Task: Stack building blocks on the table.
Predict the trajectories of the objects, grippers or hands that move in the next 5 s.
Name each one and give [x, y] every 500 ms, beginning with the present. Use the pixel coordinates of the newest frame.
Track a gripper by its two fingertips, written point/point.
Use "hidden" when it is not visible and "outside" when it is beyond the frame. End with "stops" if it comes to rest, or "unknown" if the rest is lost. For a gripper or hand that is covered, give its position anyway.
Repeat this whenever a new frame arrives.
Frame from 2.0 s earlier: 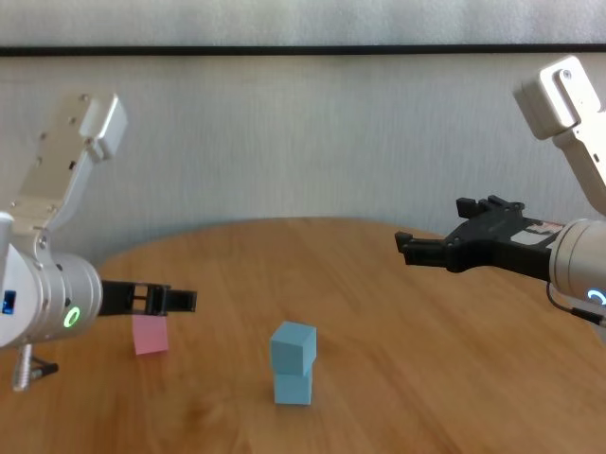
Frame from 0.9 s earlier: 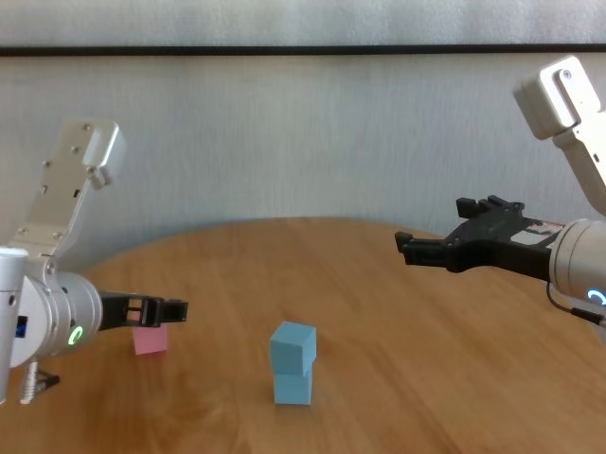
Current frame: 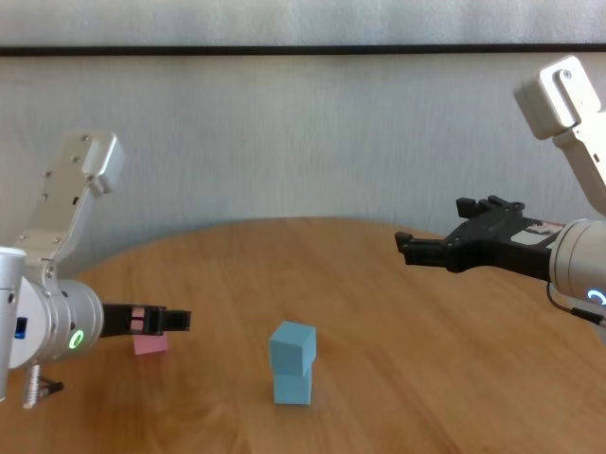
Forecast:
pink cube: [151, 331] [151, 331] [151, 331] [151, 331] [141, 331] [144, 328] [151, 307] [167, 254] [218, 222] [248, 226] [271, 261]
robot's left gripper: [109, 309]/[179, 315] [110, 308]/[180, 313] [110, 308]/[179, 313] [117, 309]/[173, 313] [128, 309]/[162, 312] [134, 306]/[161, 308] [141, 276]/[167, 281] [156, 222]/[182, 230] [210, 187]/[235, 196] [249, 188]/[273, 198] [274, 223]/[297, 234]

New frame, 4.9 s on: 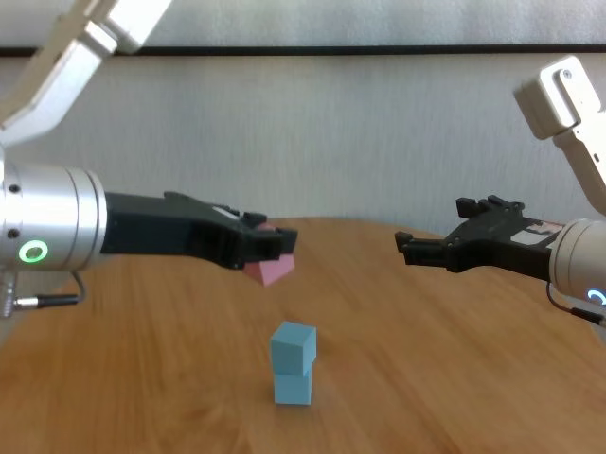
pink cube: [268, 254] [285, 286] [289, 305] [287, 302] [288, 304] [289, 308] [291, 312] [289, 315] stops
robot's left gripper: [270, 215]/[293, 226] [289, 247]/[311, 260] [299, 263]/[320, 277] [296, 267]/[317, 280] [299, 269]/[319, 282] [299, 273]/[319, 286] [299, 275]/[319, 288] [298, 278]/[318, 291] [296, 281]/[316, 293] [295, 280]/[318, 294] [291, 276]/[326, 299]

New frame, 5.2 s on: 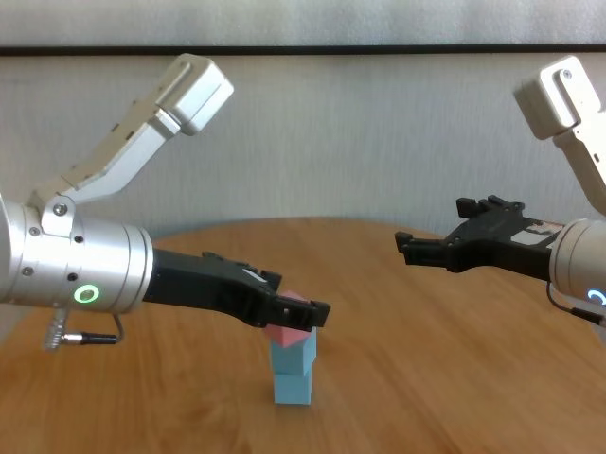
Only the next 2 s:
robot's left gripper: [289, 273]/[331, 299] [283, 247]/[334, 274] [217, 189]/[274, 205] [134, 163]/[199, 173] [124, 163]/[190, 173]

